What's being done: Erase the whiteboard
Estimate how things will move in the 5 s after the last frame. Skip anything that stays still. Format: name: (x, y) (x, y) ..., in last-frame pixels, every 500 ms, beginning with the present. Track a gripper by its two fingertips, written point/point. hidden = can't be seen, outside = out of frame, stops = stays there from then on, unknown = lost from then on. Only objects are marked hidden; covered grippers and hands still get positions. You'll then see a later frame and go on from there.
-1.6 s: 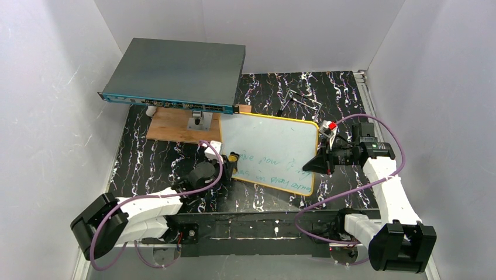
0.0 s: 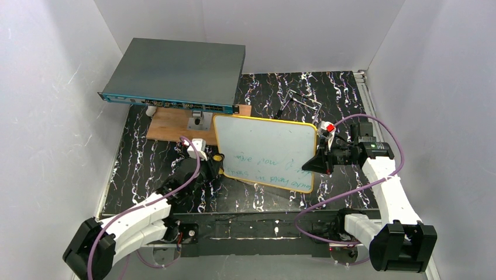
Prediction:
yellow and black eraser: (219, 164) (220, 170) (222, 177) (219, 161) (218, 169) (217, 171) (218, 169) (219, 169) (217, 170) (211, 171) (210, 173)
robot's left gripper: (219, 162)/(221, 162) (223, 168)/(225, 169) (221, 177)/(223, 177) (217, 156)/(219, 156) (217, 168)/(219, 168) (217, 169)/(218, 169) (215, 164)/(217, 164) (216, 165)/(218, 165) (214, 169)/(216, 168) (209, 166)/(211, 166) (214, 168)/(217, 167)

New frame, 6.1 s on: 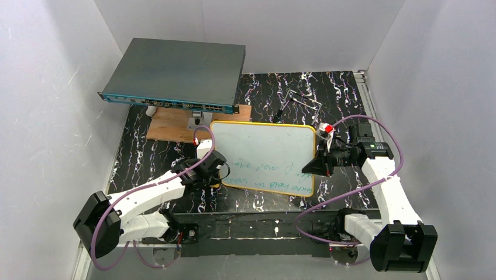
yellow and black eraser: (216, 179) (221, 173) (229, 166) (237, 162) (237, 157) (241, 159) (244, 159) (243, 156) (245, 159) (248, 161) (238, 160)
robot's left gripper: (214, 176)/(217, 176) (220, 171)/(222, 171) (235, 166)/(237, 166) (235, 158)/(237, 158) (238, 156)/(240, 157) (247, 158)/(249, 160) (242, 153)/(244, 154) (246, 156)/(248, 158) (242, 151)/(244, 152) (250, 160)/(251, 162) (229, 154)/(231, 155)

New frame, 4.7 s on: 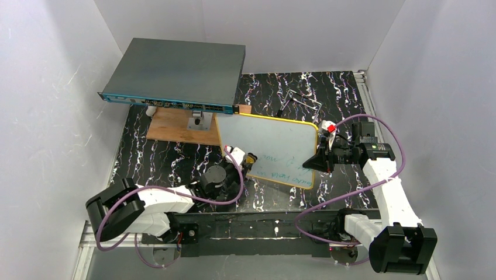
yellow and black eraser: (250, 162) (230, 158) (234, 166) (244, 162) (247, 156) (240, 151) (246, 155) (258, 161) (263, 165) stops
robot's left gripper: (249, 161)/(251, 162) (230, 156)/(232, 157) (239, 171)/(241, 172) (231, 160)/(233, 160) (252, 158)/(254, 160) (236, 148)/(238, 149) (259, 168)/(261, 169) (249, 156)/(251, 157) (265, 165)/(267, 166) (260, 162)/(262, 163) (259, 159)/(261, 160)

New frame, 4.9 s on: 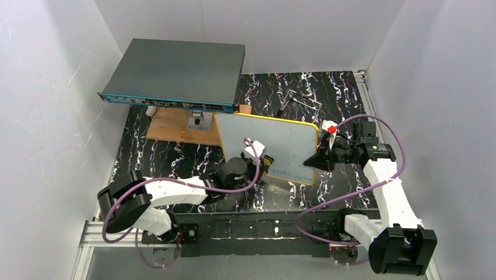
yellow and black eraser: (267, 164) (265, 163) (256, 157) (258, 159) (267, 166) (270, 168) (269, 167) (260, 161) (264, 161) (273, 166) (267, 162)
robot's left gripper: (266, 163)/(268, 164) (268, 164)/(270, 166) (256, 155)/(258, 156) (258, 158)/(260, 159) (269, 166)/(270, 168) (268, 166)/(270, 168) (269, 167)/(271, 169) (260, 161)/(262, 162) (264, 160)/(266, 162) (274, 165)/(276, 167) (257, 156)/(258, 157)

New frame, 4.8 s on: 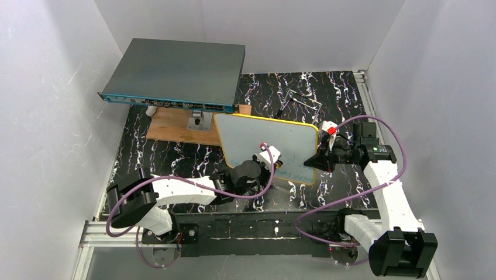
yellow and black eraser: (276, 167) (257, 158) (262, 159) (274, 165) (275, 167) (259, 161) (279, 168) (274, 165) (272, 162) (274, 161) (280, 162)
robot's left gripper: (274, 165)/(275, 166) (257, 156)/(259, 157) (260, 158)/(262, 159) (280, 167)/(282, 169) (271, 166)/(273, 167) (256, 159)/(257, 160) (283, 168)/(285, 169) (271, 164)/(273, 165) (273, 163)/(274, 164) (295, 173)/(296, 175) (275, 161)/(277, 162)

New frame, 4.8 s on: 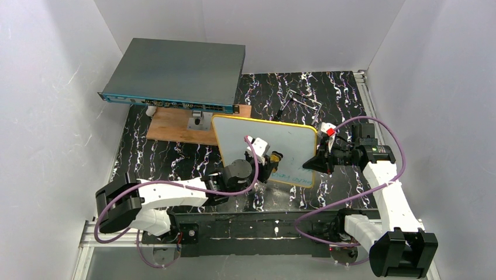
yellow and black eraser: (275, 161) (285, 164) (297, 173) (288, 168) (284, 166) (287, 169) (290, 170) (289, 167) (283, 164) (276, 161) (291, 166)
robot's left gripper: (274, 160)/(276, 161) (284, 163)/(286, 164) (296, 172)/(298, 174) (286, 168)/(288, 169) (280, 165)/(281, 166) (294, 171)/(295, 172) (279, 169)/(280, 171) (286, 165)/(288, 166) (290, 166)/(292, 167) (275, 159)/(277, 161) (288, 165)/(290, 166)

